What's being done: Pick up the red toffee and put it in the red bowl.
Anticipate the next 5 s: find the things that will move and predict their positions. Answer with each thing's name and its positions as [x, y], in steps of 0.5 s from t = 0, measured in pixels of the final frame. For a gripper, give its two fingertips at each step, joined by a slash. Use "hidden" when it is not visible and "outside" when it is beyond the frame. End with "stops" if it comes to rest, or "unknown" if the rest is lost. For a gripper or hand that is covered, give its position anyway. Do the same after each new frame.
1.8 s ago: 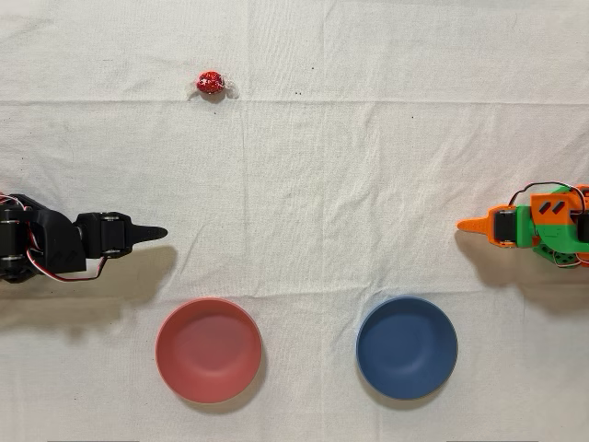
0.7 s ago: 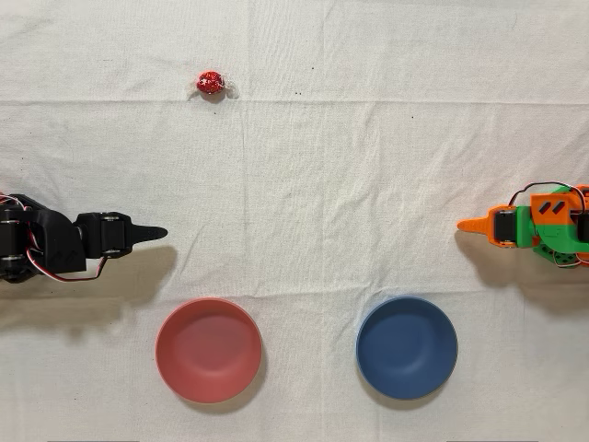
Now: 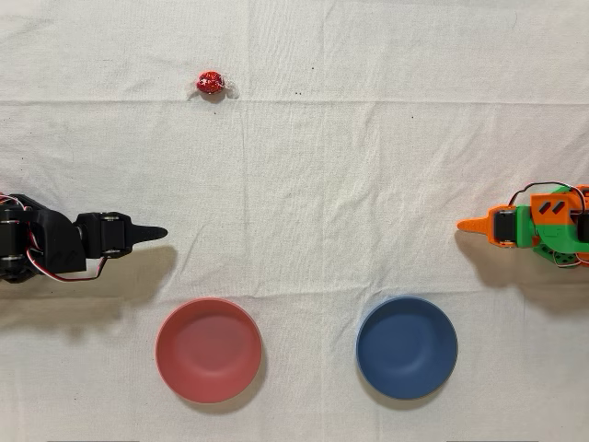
gripper: [163, 232]/[163, 232] [163, 232]/[163, 232] [163, 232]/[163, 232] [159, 232]/[159, 232] [154, 214]/[154, 214] [149, 160]/[149, 160] [152, 121]/[152, 121] [154, 96]/[154, 96] [169, 87]/[178, 64] [180, 81]/[196, 41] [197, 81]/[211, 42]

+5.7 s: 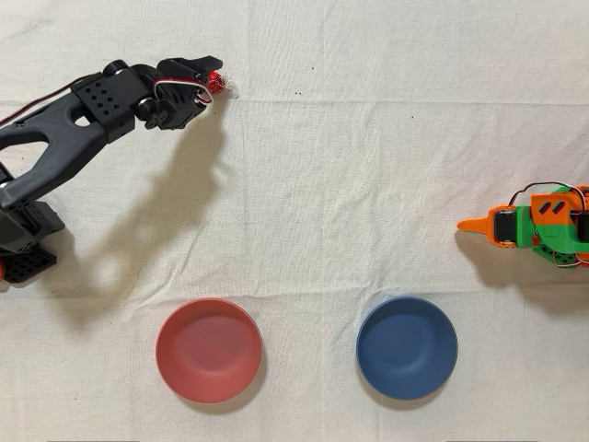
red wrapped toffee: [211, 83] [211, 83] [211, 83] [210, 85] [207, 89] [205, 130] [205, 181] [209, 275] [205, 348] [206, 358] [212, 350]
gripper: [206, 102]/[221, 66] [199, 100]/[215, 66] [204, 98]/[218, 63] [207, 96]/[214, 78] [203, 99]/[208, 87] [201, 117]/[207, 105] [205, 181]/[213, 169] [210, 279]/[221, 271] [204, 346]/[216, 342] [206, 355]/[219, 352] [209, 361]/[224, 359]

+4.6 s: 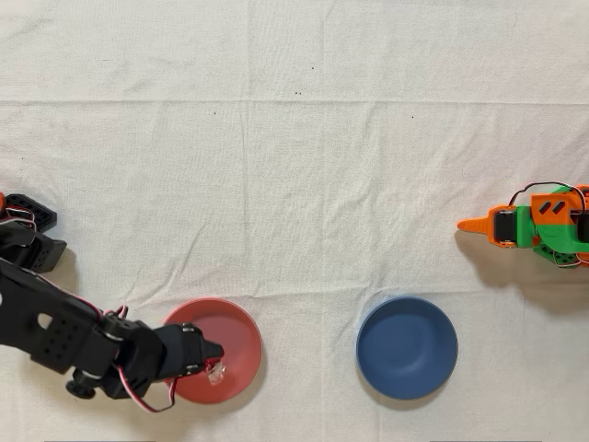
red wrapped toffee: [206, 360] [214, 348] [229, 322] stops
gripper: [207, 357]/[220, 355] [209, 363]/[230, 360] [203, 363]/[241, 360] [194, 361]/[198, 361] [185, 314]/[185, 314] [185, 255]/[185, 255] [177, 233]/[177, 233] [175, 230]/[175, 230] [164, 231]/[164, 231] stops

